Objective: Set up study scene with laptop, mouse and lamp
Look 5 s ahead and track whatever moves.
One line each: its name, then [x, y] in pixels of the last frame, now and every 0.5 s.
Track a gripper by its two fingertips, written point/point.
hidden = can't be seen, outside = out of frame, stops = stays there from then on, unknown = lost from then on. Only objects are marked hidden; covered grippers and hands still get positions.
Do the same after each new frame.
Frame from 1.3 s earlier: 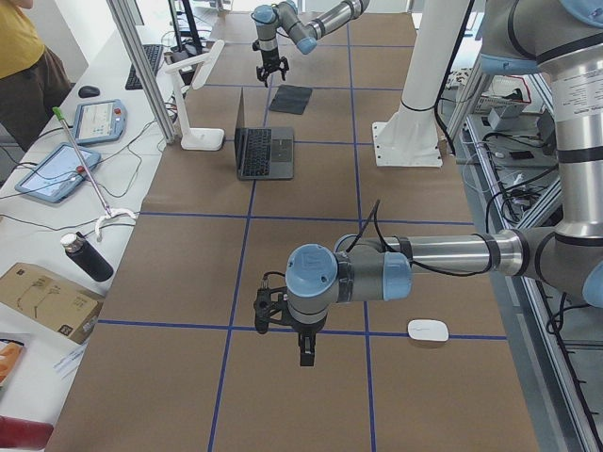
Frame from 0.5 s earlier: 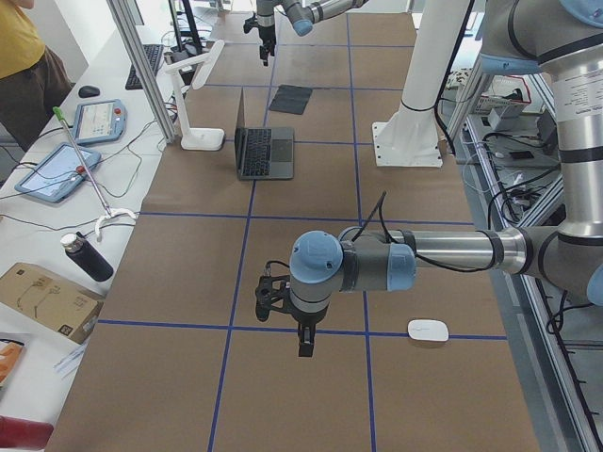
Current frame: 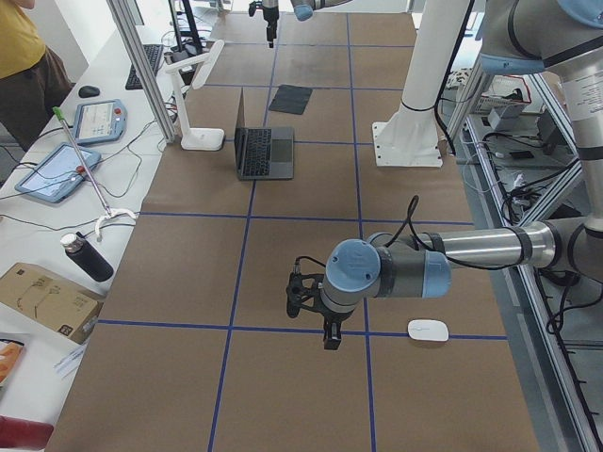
robot's left gripper: [327, 339]/[328, 303] [357, 343]/[357, 307] [395, 375]/[389, 337] [426, 390]/[417, 352] [440, 391]/[429, 353] [431, 373]/[422, 336] [400, 370]/[392, 333] [378, 388]/[373, 352] [384, 354]/[379, 321] [406, 341]/[399, 308] [421, 341]/[415, 307]

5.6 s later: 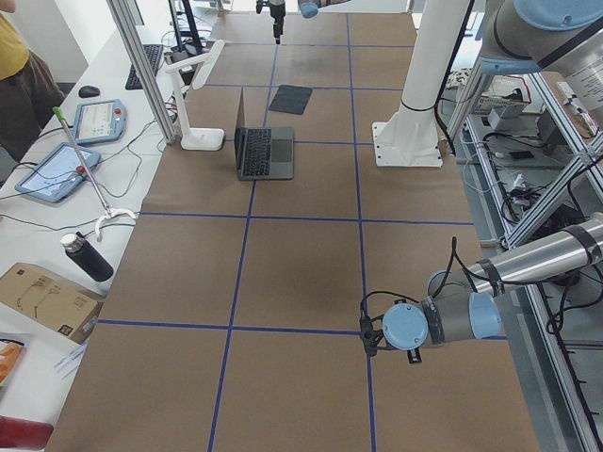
robot's left gripper: [413, 350]/[405, 316] [414, 342]/[400, 310] [383, 336]/[373, 303] [372, 323]/[369, 293] [388, 318]/[388, 290] [410, 328]/[408, 299] [415, 322]/[413, 293] [420, 327]/[418, 298] [420, 337]/[417, 309] [422, 342]/[419, 314] [425, 343]/[422, 314]

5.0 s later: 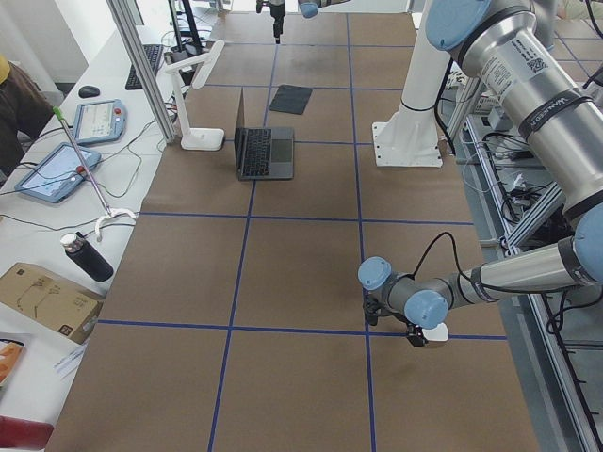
robot's left gripper: [425, 342]/[422, 313] [427, 349]/[424, 319] [423, 340]/[419, 312] [426, 342]/[422, 314] [427, 342]/[425, 314] [428, 341]/[426, 316] [429, 344]/[427, 319] [430, 343]/[429, 323] [431, 341]/[429, 323] [432, 336]/[430, 317] [429, 320]/[428, 302]

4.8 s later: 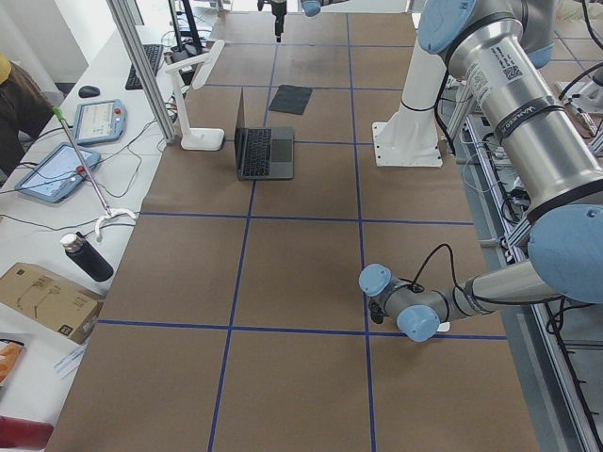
white computer mouse: [430, 322] hidden hidden hidden hidden hidden hidden hidden [320, 162] [315, 152] [307, 137]
robot's left gripper: [431, 327]/[429, 308] [428, 308]/[425, 289] [421, 290]/[418, 272] [411, 275]/[409, 258] [396, 260]/[394, 243] [385, 238]/[382, 222] [365, 220]/[362, 205] [341, 197]/[339, 183] [326, 176]/[324, 164] [317, 158]/[315, 146] [309, 143]/[307, 132]

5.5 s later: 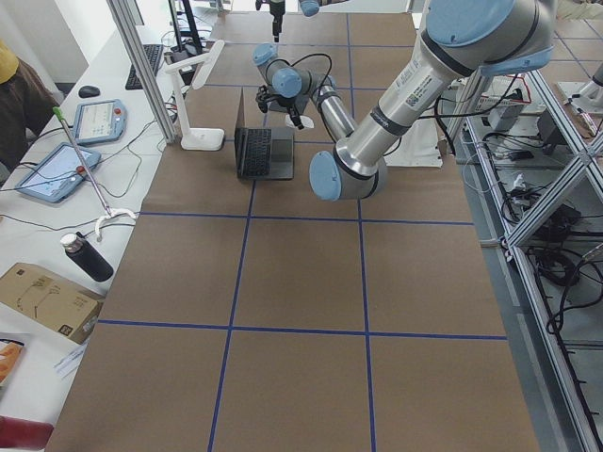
white computer mouse: [300, 121] [299, 116] [298, 107] [297, 100] [296, 97] [298, 94] [300, 90] [297, 93] [293, 98] stops
robot's left gripper: [301, 130]/[299, 120] [303, 117]/[300, 108] [301, 110]/[298, 102] [300, 107]/[297, 98] [298, 103]/[295, 95] [297, 100]/[293, 92] [304, 97]/[300, 88] [301, 98]/[298, 89] [298, 101]/[294, 92] [298, 101]/[292, 89] [297, 100]/[291, 88]

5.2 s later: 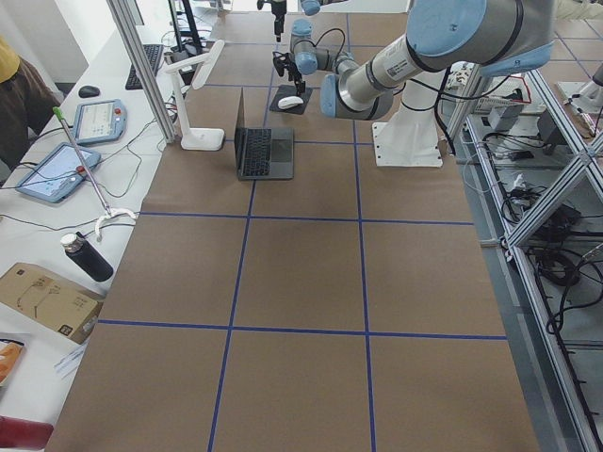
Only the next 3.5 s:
robot's left gripper: [298, 98]/[291, 84] [303, 93]/[297, 79] [298, 119]/[296, 103] [276, 160]/[280, 143] [246, 208]/[257, 188] [233, 276]/[249, 251] [256, 327]/[272, 295] [262, 334]/[276, 301]
robot's right gripper: [279, 44]/[282, 35] [279, 43]/[281, 35] [278, 43]/[281, 34] [278, 41]/[281, 32] [283, 28]/[284, 20] [291, 11]/[291, 3] [294, 6]/outside [293, 5]/outside

